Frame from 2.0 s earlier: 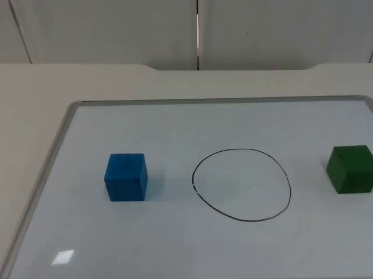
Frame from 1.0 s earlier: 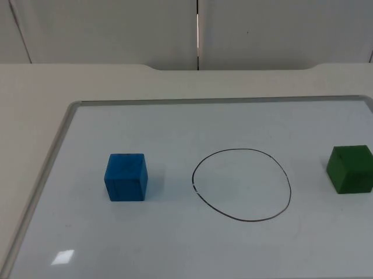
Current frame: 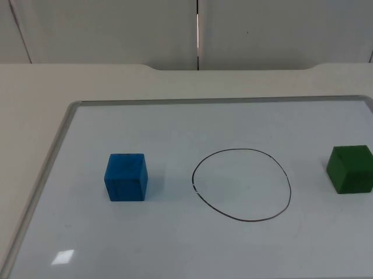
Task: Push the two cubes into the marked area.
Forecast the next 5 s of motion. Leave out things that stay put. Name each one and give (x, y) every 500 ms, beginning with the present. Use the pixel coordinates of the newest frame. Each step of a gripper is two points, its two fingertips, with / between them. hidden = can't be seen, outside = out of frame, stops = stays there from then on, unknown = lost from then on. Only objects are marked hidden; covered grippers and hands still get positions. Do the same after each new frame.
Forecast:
blue cube: (126, 177) (126, 177) (126, 177) (126, 177) (126, 177) (126, 177) (126, 177) (126, 177) (127, 177) (131, 178) (135, 178)
robot's left gripper: outside outside outside outside outside (37, 66)/(39, 65) (70, 117)/(70, 117) (96, 134)/(96, 134) (85, 173)/(85, 173) (100, 181)/(100, 181) (113, 184)/(113, 184)

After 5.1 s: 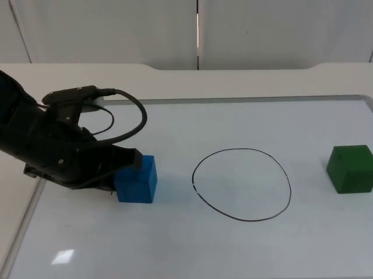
blue cube: (136, 178) (147, 180) (158, 182) (170, 184) (173, 184) (177, 184) (184, 184) (198, 185) (205, 186) (215, 187) (219, 185)
robot's left gripper: (115, 185)/(115, 185) (121, 186)/(121, 186) (131, 188)/(131, 188) (144, 196)/(144, 196) (144, 185)/(144, 185) (153, 190)/(153, 190) (162, 187)/(162, 187) (174, 190)/(174, 190) (182, 192)/(182, 192) (190, 194)/(190, 194) (194, 193)/(194, 193)

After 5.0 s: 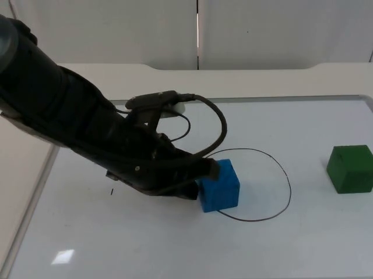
blue cube: (219, 185) (230, 187) (234, 184) stops
robot's left gripper: (194, 193)/(194, 193) (206, 198)/(206, 198) (207, 187)/(207, 187) (199, 184)/(199, 184) (179, 41)/(179, 41) outside outside outside outside stops

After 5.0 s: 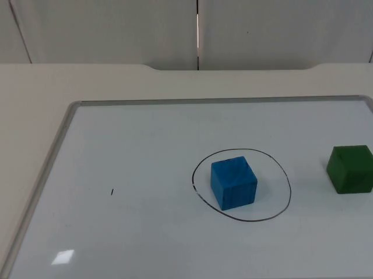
green cube: (352, 169) (352, 169) (352, 169) (352, 169) (352, 169) (352, 169) (351, 169) (351, 170) (335, 172) (327, 172) (318, 173)
robot's right gripper: outside outside outside outside outside outside outside outside (362, 174)/(362, 174) (359, 173)/(359, 173) (345, 172)/(346, 172)

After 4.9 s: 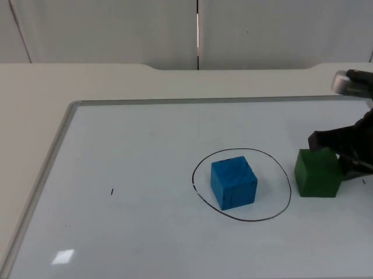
green cube: (319, 173) (312, 173) (307, 173) (300, 173) (293, 173) (282, 174) (278, 176) (278, 176) (278, 176) (276, 176) (270, 178)
robot's right gripper: (348, 174)/(348, 174) (341, 169)/(341, 169) (340, 169)/(340, 169) (328, 166)/(328, 166) (321, 169)/(322, 169) (305, 162)/(305, 162) (305, 165)/(305, 165) (305, 168)/(305, 168) (305, 168)/(306, 168) (305, 168)/(306, 168) (298, 170)/(298, 170)

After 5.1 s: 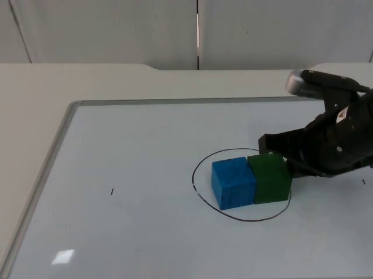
robot's right gripper: (298, 170)/(298, 170) (306, 139)/(306, 139) outside outside stops

